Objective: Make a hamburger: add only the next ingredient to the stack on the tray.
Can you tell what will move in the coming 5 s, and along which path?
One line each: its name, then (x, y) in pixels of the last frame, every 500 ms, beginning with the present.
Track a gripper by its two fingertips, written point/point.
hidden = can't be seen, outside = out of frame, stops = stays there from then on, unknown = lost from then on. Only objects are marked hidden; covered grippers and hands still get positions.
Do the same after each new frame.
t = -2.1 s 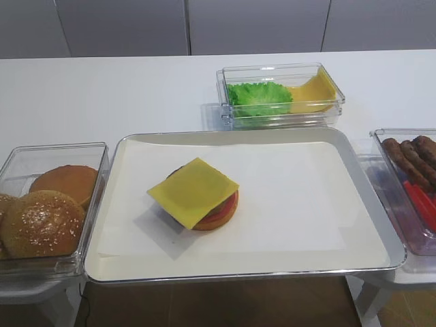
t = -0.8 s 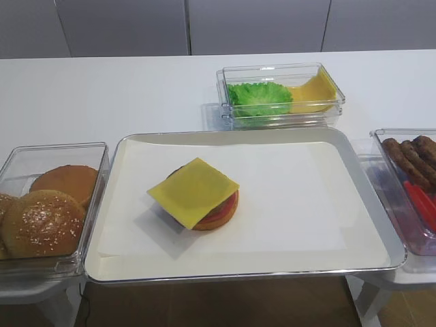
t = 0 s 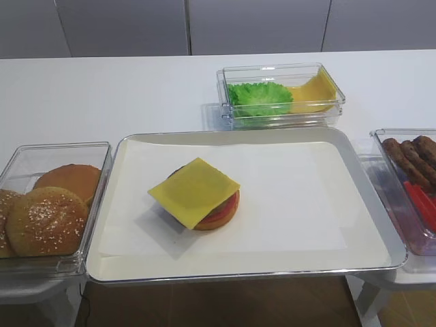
sesame top bun: (3, 221) (4, 220) (3, 212) (2, 201) (2, 176) (18, 156) (45, 146) (114, 140) (178, 145) (220, 150) (227, 152)
robot's left gripper: outside outside outside outside outside outside (28, 125)/(28, 125) (94, 120)/(94, 120) (168, 122)/(168, 122) (212, 126)/(212, 126) (216, 130)/(216, 130)

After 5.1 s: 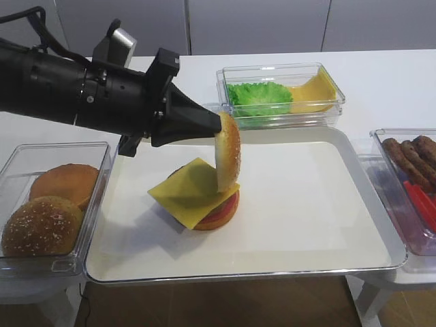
sesame top bun: (228, 152) (226, 158) (226, 161) (226, 161) (226, 161) (227, 161) (226, 162) (223, 163) (222, 165) (219, 174) (216, 188)
burger stack with cheese: (199, 195) (199, 195) (200, 196) (200, 196) (200, 196) (200, 196) (200, 196) (200, 196) (200, 196) (211, 196) (229, 198)
white paper sheet: (221, 197) (221, 197) (221, 197) (221, 197) (221, 197) (221, 197) (221, 197) (221, 197) (221, 197) (228, 197) (241, 196)
robot's left gripper: (216, 131)/(216, 131) (216, 132)/(216, 132) (214, 145)/(214, 145) (214, 145)/(214, 145) (212, 147)/(215, 144) (212, 148)/(215, 145) (210, 151)/(217, 143) (204, 148)/(210, 139) (201, 161)/(208, 153) (194, 160)/(201, 152) (180, 182)/(188, 176)

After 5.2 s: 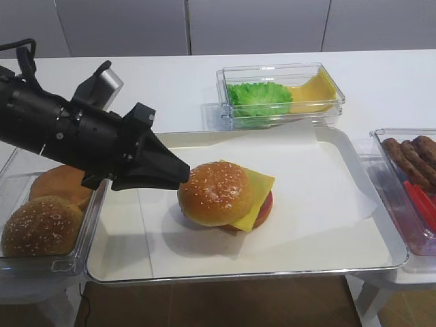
robot's left gripper: (178, 185)/(186, 179) (170, 184)/(180, 176) (152, 197)/(168, 186) (149, 203)/(165, 194) (148, 206)/(165, 197) (153, 209)/(170, 200) (156, 211)/(173, 203) (160, 215)/(177, 207) (165, 212)/(183, 204) (170, 204)/(191, 192) (174, 196)/(198, 180)

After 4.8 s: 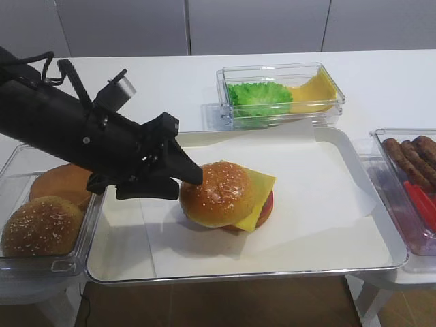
sesame top bun: (217, 195) (218, 194) (225, 192) (226, 192) (231, 193) (235, 193) stops
robot's left gripper: (176, 195)/(197, 182) (180, 199)/(206, 179) (189, 191)/(214, 168) (191, 188)/(215, 165) (195, 188)/(219, 165) (199, 181)/(222, 156) (188, 181)/(212, 160) (129, 143)/(157, 126) outside/(35, 146) outside outside

